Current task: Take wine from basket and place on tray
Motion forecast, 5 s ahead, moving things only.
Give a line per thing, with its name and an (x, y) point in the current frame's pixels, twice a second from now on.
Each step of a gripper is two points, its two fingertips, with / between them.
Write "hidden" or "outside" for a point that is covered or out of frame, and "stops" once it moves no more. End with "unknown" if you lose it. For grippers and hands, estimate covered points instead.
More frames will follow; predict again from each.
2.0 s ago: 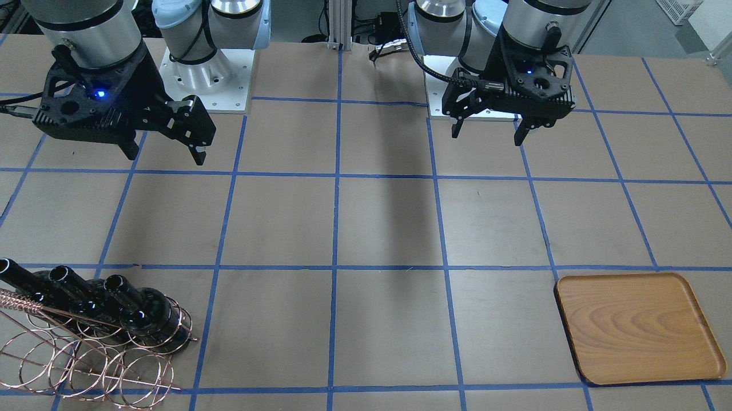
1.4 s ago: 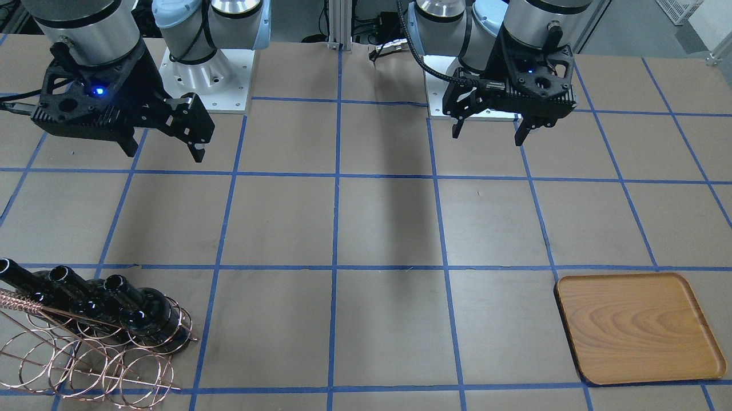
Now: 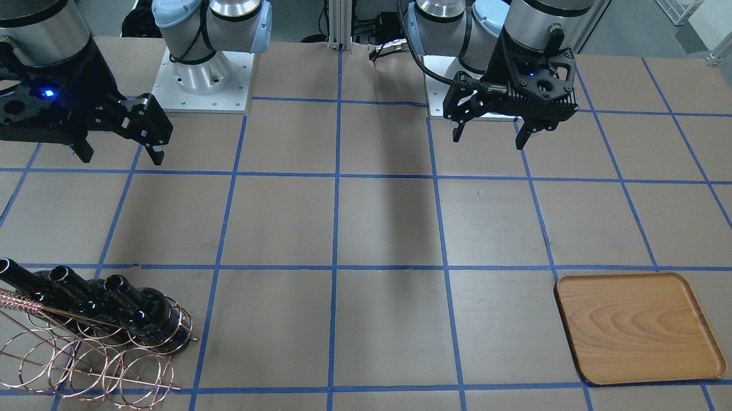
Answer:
robot's right gripper: (161, 161)/(95, 158) (91, 188)/(20, 189) (77, 240)/(13, 243) (88, 264)/(29, 268) (96, 269)/(45, 268) (97, 270)/(55, 270) (88, 272)/(65, 272) (86, 278)/(61, 278) (95, 280)/(56, 280) (93, 283)/(58, 283) (86, 283)/(65, 283)

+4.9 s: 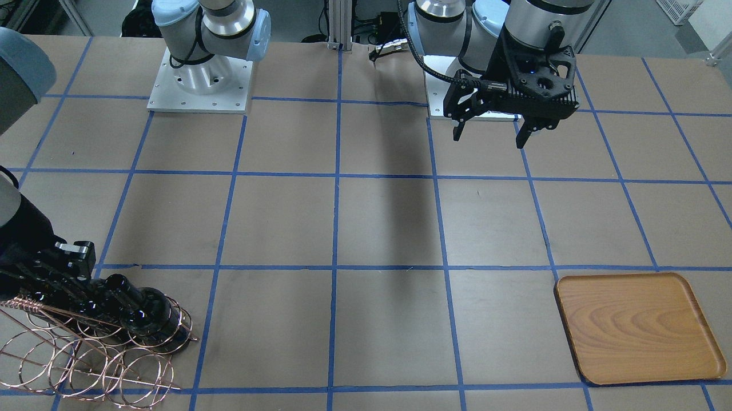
dark wine bottle: (95, 304) (85, 274) (76, 245) (107, 222) (180, 207) (253, 206) (327, 209) (363, 206) (371, 199) (376, 194) (376, 194)
robot's left gripper: (518, 140)/(459, 134) (519, 139)/(460, 134) (519, 139)/(460, 134) (519, 139)/(460, 133) (520, 139)/(461, 133) (525, 138)/(466, 133) (553, 135)/(492, 128) (559, 133)/(498, 126) (557, 134)/(496, 126) (557, 133)/(497, 126) (551, 133)/(492, 128)
robot's right gripper: (86, 283)/(65, 283) (77, 279)/(55, 279) (51, 226)/(26, 226) (60, 155)/(33, 155) (162, 154)/(139, 152) (283, 173)/(263, 169) (353, 183)/(336, 179) (374, 171)/(358, 166) (382, 163)/(367, 159) (394, 160)/(361, 152) (383, 170)/(331, 166)

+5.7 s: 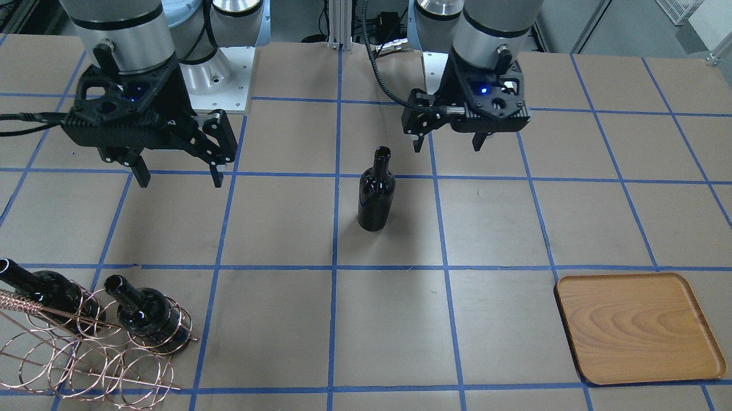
dark wine bottle: (376, 194) (376, 194) (376, 194) (376, 194) (376, 194) (376, 194) (376, 194) (375, 194) (399, 197) (432, 200) (512, 220)
robot's left gripper: (476, 141)/(421, 144) (429, 147)/(378, 148) (420, 152)/(371, 154) (416, 157)/(369, 158) (410, 157)/(369, 158) (406, 157)/(369, 158) (403, 156)/(370, 157) (394, 156)/(376, 156) (395, 154)/(379, 153) (446, 156)/(428, 155) (560, 169)/(540, 167)
robot's right gripper: (223, 186)/(157, 186) (211, 164)/(147, 166) (227, 161)/(167, 165) (234, 152)/(176, 157) stops

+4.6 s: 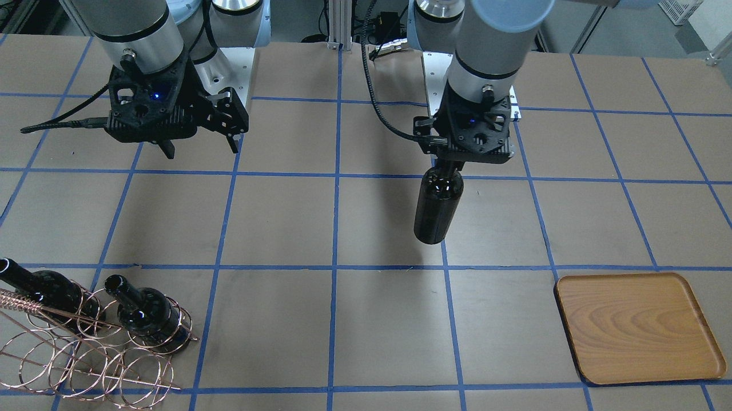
dark wine bottle: (439, 201) (532, 225) (624, 250) (675, 273) (683, 294) (683, 297) (683, 300) stops
robot's left gripper: (464, 159)/(446, 158) (588, 172)/(568, 169) (692, 195)/(672, 194) outside/(716, 238) outside/(721, 255) outside/(721, 259) outside/(724, 258) outside/(718, 258) outside/(711, 245) (679, 217)/(638, 217) (563, 177)/(517, 177)
robot's right gripper: (235, 150)/(176, 155) (235, 151)/(176, 155) (235, 150)/(177, 155) (235, 151)/(177, 155) (231, 152)/(173, 156) (228, 154)/(168, 157) (216, 158)/(154, 159) (215, 157)/(154, 159) (216, 157)/(154, 159) (217, 150)/(157, 152) (220, 148)/(160, 150)

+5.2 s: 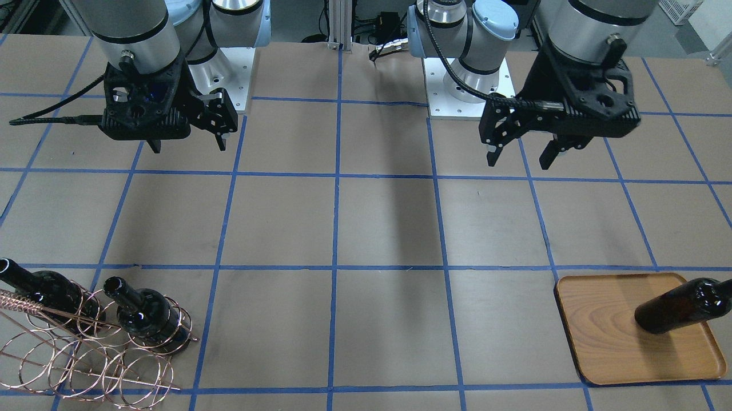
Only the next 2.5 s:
robot's left gripper: (542, 163)/(494, 162) (534, 143)/(472, 140) (533, 137)/(472, 134) stops

